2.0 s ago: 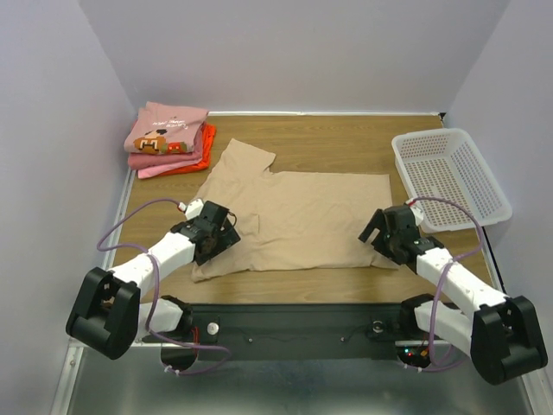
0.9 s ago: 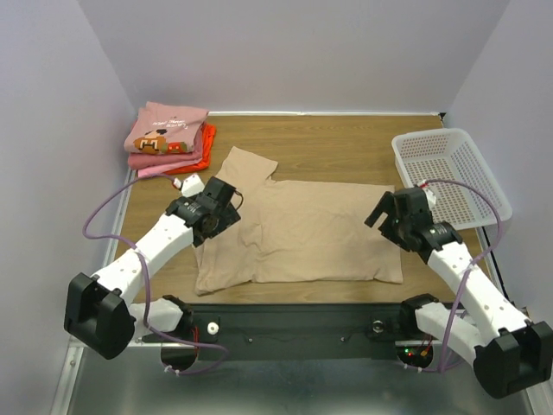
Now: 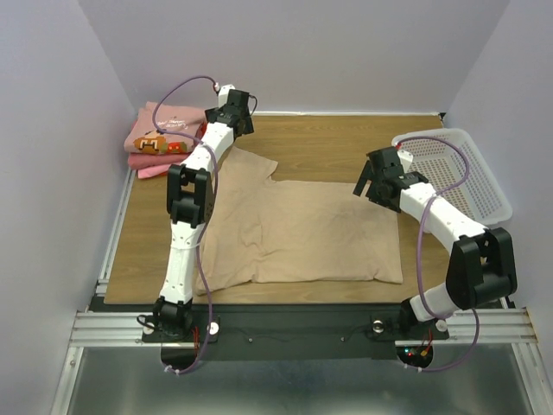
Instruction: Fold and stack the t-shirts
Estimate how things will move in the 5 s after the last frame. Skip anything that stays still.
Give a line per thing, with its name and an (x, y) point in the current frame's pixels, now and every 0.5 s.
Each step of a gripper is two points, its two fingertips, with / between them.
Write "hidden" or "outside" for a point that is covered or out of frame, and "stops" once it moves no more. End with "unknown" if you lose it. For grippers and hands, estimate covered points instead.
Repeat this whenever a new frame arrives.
robot's left gripper: (219, 135)/(243, 129) (229, 144)/(245, 141) (231, 145)/(239, 143) (223, 145)/(232, 142) (227, 146)/(237, 144) (231, 149)/(241, 147) (238, 150)/(238, 150) (239, 161)/(239, 161) (243, 167)/(243, 167) (240, 170)/(240, 170) (236, 169)/(236, 169)
robot's right gripper: (363, 192)/(390, 204) (362, 195)/(390, 205) (363, 196)/(390, 206) (363, 196)/(390, 206) (363, 196)/(390, 206) (363, 196)/(390, 206) (363, 196)/(390, 206) (362, 180)/(387, 192) (375, 180)/(395, 191) (378, 180)/(393, 188) (385, 188)/(390, 192)

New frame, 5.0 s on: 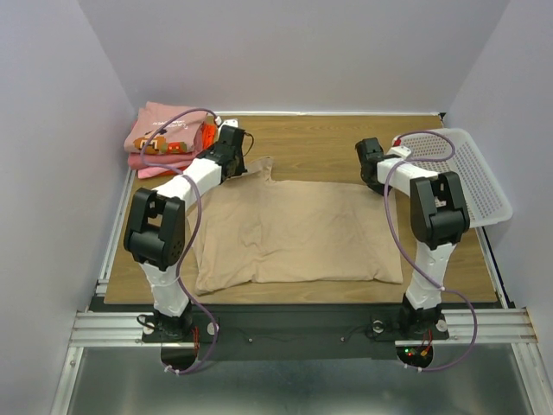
beige t-shirt: (292, 230) (292, 231) (294, 237) (295, 243) (296, 247) stops
robot's left gripper: (236, 169)/(236, 169) (232, 172)/(232, 172) (223, 197)/(223, 197) (210, 225)/(210, 225) (204, 227)/(204, 227) (203, 239)/(210, 234) (202, 238)/(226, 220) (235, 218)/(260, 208) (240, 223)/(252, 218) (245, 232)/(245, 232) (252, 251)/(252, 251)
robot's right gripper: (384, 188)/(390, 191) (387, 191)/(387, 191) (395, 200)/(395, 200) (396, 212)/(396, 212) (398, 213)/(398, 213) (393, 232)/(398, 235) (376, 218)/(402, 233) (348, 219)/(372, 231) (349, 221)/(373, 233) (351, 224)/(376, 236) (353, 226)/(377, 238)

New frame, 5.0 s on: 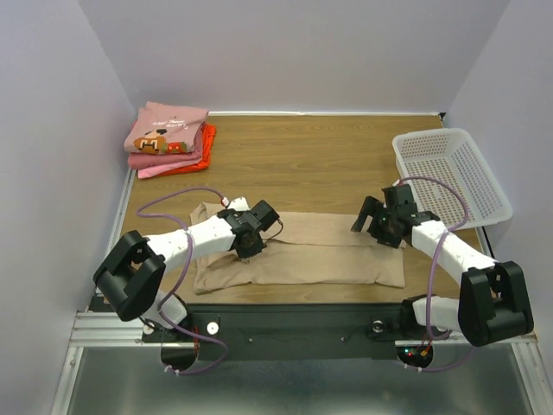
beige t-shirt: (295, 248) (295, 250) (295, 250) (293, 240) (296, 220) (281, 216) (288, 214) stops
robot's left gripper: (253, 253)/(253, 253) (244, 269)/(272, 258) (230, 241)/(254, 225) (236, 222)/(259, 208) (268, 160)/(290, 150) (287, 149)/(307, 138) (291, 149)/(311, 138) (267, 143)/(292, 132) (240, 273)/(265, 263) (235, 296)/(256, 284) (243, 301)/(256, 294)
robot's right gripper: (353, 228)/(377, 240) (354, 231)/(379, 243) (355, 220)/(380, 231) (351, 229)/(375, 239) (311, 255)/(334, 259) (270, 287)/(292, 283) (282, 286)/(306, 280) (292, 269)/(316, 266) (304, 278)/(330, 279) (308, 287)/(334, 290) (309, 289)/(335, 293)

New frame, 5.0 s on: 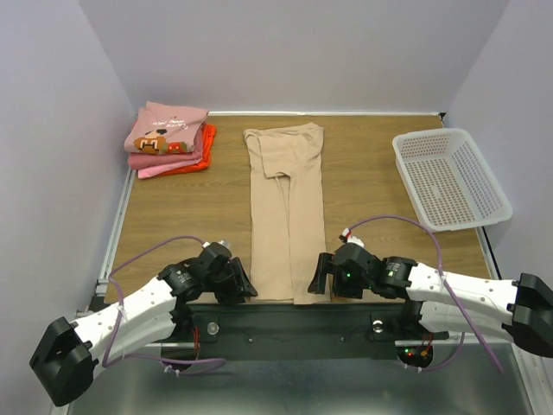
beige t-shirt: (288, 214) (288, 214) (288, 214) (288, 212) (287, 198) (287, 184) (287, 179) stops
robot's left gripper: (243, 301)/(256, 294) (251, 300)/(254, 298) (252, 298)/(252, 298) (254, 295)/(254, 295) (269, 252)/(269, 252) (266, 205)/(266, 205) (263, 188)/(263, 188) (257, 187)/(257, 187) (245, 191)/(267, 180) (241, 229)/(262, 218) (254, 230)/(261, 226)
robot's right gripper: (309, 289)/(335, 293) (311, 291)/(335, 295) (320, 296)/(331, 298) (326, 292)/(326, 292) (320, 239)/(320, 239) (322, 199)/(322, 199) (323, 180)/(323, 180) (319, 182)/(319, 182) (311, 175)/(336, 182) (320, 216)/(342, 223) (320, 222)/(329, 226)

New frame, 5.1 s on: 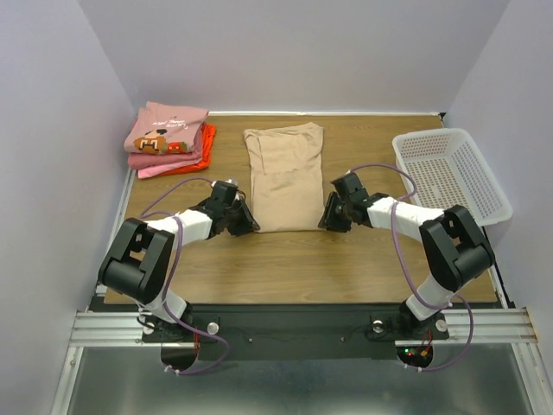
beige t-shirt: (287, 179) (286, 188) (289, 201) (288, 189) (288, 186) (288, 182) (288, 182) (288, 182) (287, 180) (273, 168) (234, 147)
robot's left gripper: (255, 229)/(260, 227) (260, 240)/(260, 240) (264, 238)/(264, 238) (254, 198)/(254, 198) (252, 168)/(252, 168) (253, 161)/(254, 161) (240, 174)/(263, 163) (241, 190)/(264, 180) (258, 184)/(264, 181) (246, 163)/(246, 163) (212, 120)/(213, 120)
robot's right gripper: (320, 224)/(328, 227) (326, 235)/(326, 235) (338, 232)/(338, 232) (331, 186)/(331, 186) (325, 157)/(325, 157) (323, 152)/(324, 153) (315, 160)/(339, 168) (333, 210)/(357, 216) (339, 217)/(364, 223) (343, 218)/(369, 224) (347, 223)/(373, 229)

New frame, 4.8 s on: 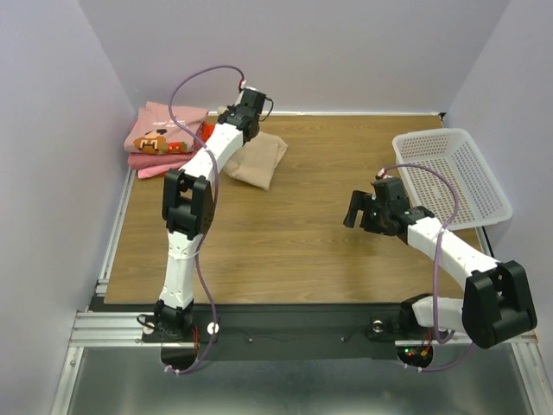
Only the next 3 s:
beige t-shirt: (252, 155) (206, 136) (193, 116) (186, 102) (177, 114) (167, 127) (164, 129)
robot's left gripper: (228, 134)/(229, 135) (191, 112)/(191, 112) (185, 92)/(186, 92) (178, 81)/(178, 81) (160, 87)/(160, 87) (135, 105)/(163, 111) (155, 89)/(188, 84)

